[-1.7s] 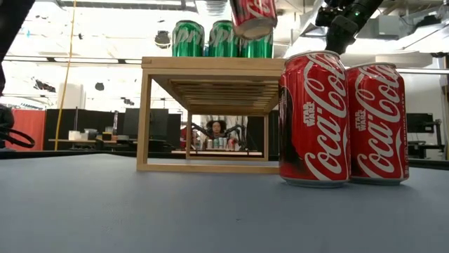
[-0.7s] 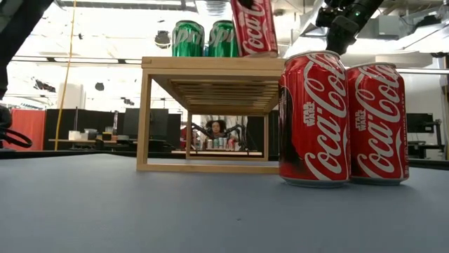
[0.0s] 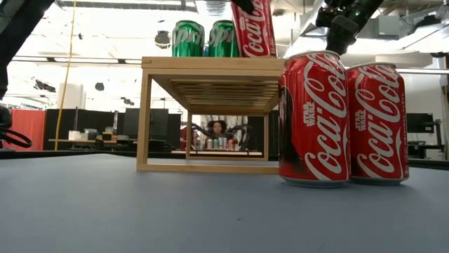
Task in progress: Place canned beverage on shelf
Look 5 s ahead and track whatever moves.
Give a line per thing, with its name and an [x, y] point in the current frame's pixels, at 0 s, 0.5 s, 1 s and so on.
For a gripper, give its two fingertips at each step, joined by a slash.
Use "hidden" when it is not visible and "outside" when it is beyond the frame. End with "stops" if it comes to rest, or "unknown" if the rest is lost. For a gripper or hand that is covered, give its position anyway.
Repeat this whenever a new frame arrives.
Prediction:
robot's left gripper: [273, 8]/outside [281, 3]/outside outside outside outside outside outside outside outside outside [243, 12]/[243, 12]

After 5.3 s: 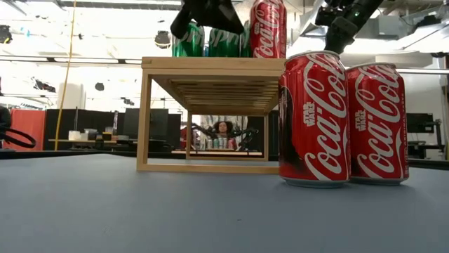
red Coca-Cola can: [314, 119] [314, 119] [314, 119] [314, 119] [314, 119] [314, 119] [314, 119] [314, 119] [314, 119] [312, 119] [300, 120]
robot's left gripper: [249, 17]/[249, 17] [245, 3]/[245, 3] outside outside [328, 14]/outside outside outside outside outside outside outside
robot's right gripper: [316, 64]/[316, 65] [316, 64]/[316, 65] [317, 64]/[317, 65] [318, 64]/[318, 65] [318, 64]/[318, 65] [344, 22]/[341, 27] [370, 5]/[365, 11] [359, 21]/[354, 27] [369, 26]/[364, 34] [351, 57]/[347, 61] [335, 78]/[331, 80]

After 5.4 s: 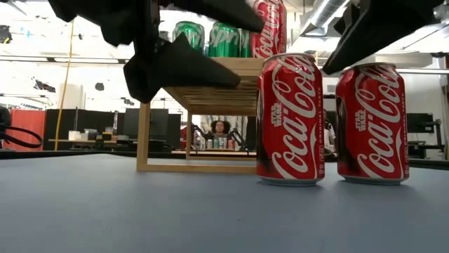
red Coca-Cola can: [290, 120] [290, 120] [290, 120] [289, 120] [285, 118] [288, 115] [299, 81] [299, 32] [265, 28] [232, 23] [215, 17]
robot's left gripper: [260, 53]/outside [263, 79]/[287, 52] [272, 93]/[292, 75] [276, 91]/[301, 65] [280, 80]/[307, 51] [282, 78]/[305, 53] [292, 51]/[318, 5] outside outside outside outside
robot's right gripper: [338, 69]/[333, 72] [337, 73]/[333, 75] [334, 78]/[330, 79] [333, 75]/[329, 77] [318, 71]/[314, 73] [314, 70]/[311, 72] [319, 48]/[316, 50] outside outside outside outside

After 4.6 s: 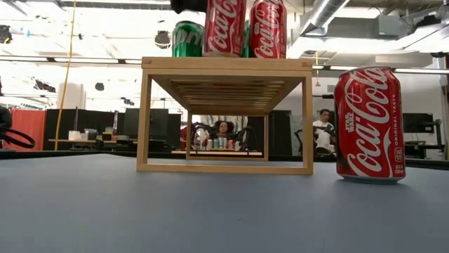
red Coca-Cola can: [225, 22] [213, 16] [216, 20] [217, 23] [218, 26] [222, 29] stops
robot's left gripper: outside outside outside [219, 0]/outside [220, 7]/outside [226, 16]/outside [228, 12]/outside outside outside outside [224, 5]/[224, 5]

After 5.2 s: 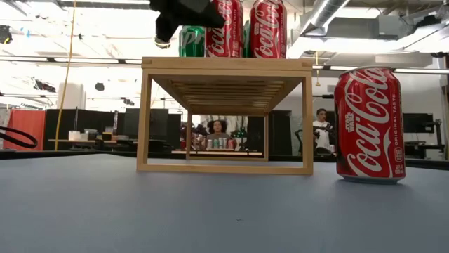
robot's left gripper: [233, 7]/[233, 6] [236, 10]/[236, 10] [239, 7]/[239, 7] outside [232, 9]/[232, 9] [236, 9]/[236, 9] outside outside outside outside outside
robot's right gripper: outside outside outside outside outside outside outside outside/[364, 8] [374, 40]/[354, 54] [361, 69]/[350, 74] [369, 51]/[354, 63]

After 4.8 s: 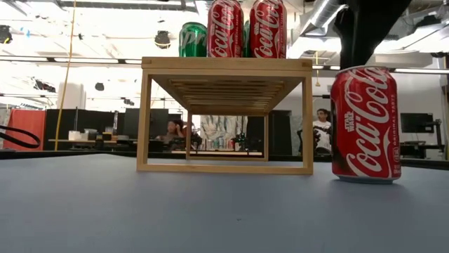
red Coca-Cola can: [365, 125] [364, 125] [364, 125] [360, 126] [359, 125] [331, 64] [290, 3] [263, 1] [246, 0] [235, 0] hidden
robot's right gripper: [364, 66]/[351, 74] [368, 48]/[352, 62] [368, 62]/[352, 73] [371, 91]/[352, 96] [367, 91]/[351, 95] [376, 11]/[352, 35] outside outside outside outside outside

